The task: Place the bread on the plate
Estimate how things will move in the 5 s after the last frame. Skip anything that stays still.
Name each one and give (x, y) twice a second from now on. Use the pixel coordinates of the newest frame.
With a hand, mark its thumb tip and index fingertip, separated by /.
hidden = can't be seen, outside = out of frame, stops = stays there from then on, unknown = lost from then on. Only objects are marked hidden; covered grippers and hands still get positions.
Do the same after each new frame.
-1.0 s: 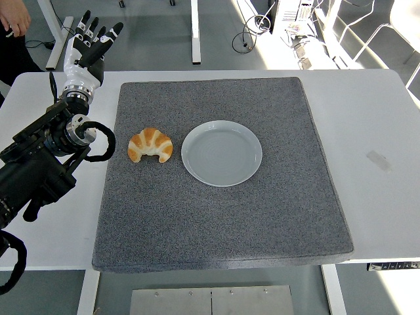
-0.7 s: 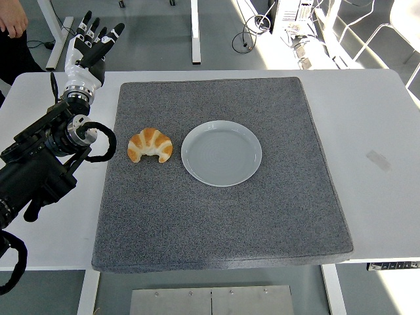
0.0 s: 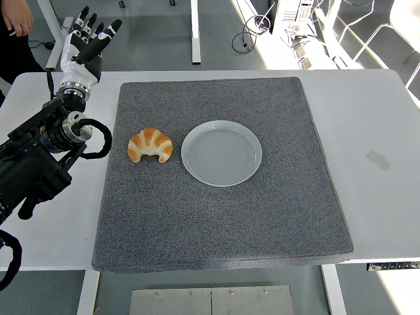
robot hand: (120, 21)/(87, 7) (130, 26)/(98, 2) (140, 40)/(114, 1) (149, 71)/(138, 20) (150, 118)/(155, 67) (134, 144)/(149, 95) (133, 153)/(148, 107) (139, 157)/(155, 115) (145, 157)/(159, 127) (145, 155)/(159, 134) (145, 151)/(156, 137)
human hand: (10, 29)/(19, 35) (10, 29)/(19, 35) (11, 28)/(20, 35) (12, 27)/(21, 34) (10, 28)/(20, 34) (10, 27)/(20, 33) (10, 27)/(20, 33) (11, 27)/(20, 33) (11, 28)/(20, 34) (3, 40)/(12, 43) (2, 39)/(10, 43)

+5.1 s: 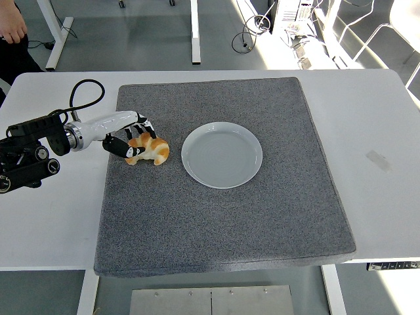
croissant: (148, 148) (150, 138) (158, 112) (186, 116) (210, 129) (218, 144) (219, 152) (223, 147) stops
robot hand: (144, 150)/(156, 138) (147, 138)/(157, 128) (155, 112)/(165, 101) (183, 115)/(194, 105) (207, 128)/(218, 119) (215, 142)/(226, 134) (217, 151)/(227, 142) (217, 150)/(238, 112) (204, 85)/(199, 32) (175, 54)/(150, 7) (152, 51)/(121, 13)
human hand: (2, 37)/(10, 43) (6, 32)/(15, 38) (5, 31)/(15, 37) (5, 30)/(14, 37) (10, 28)/(19, 34) stops

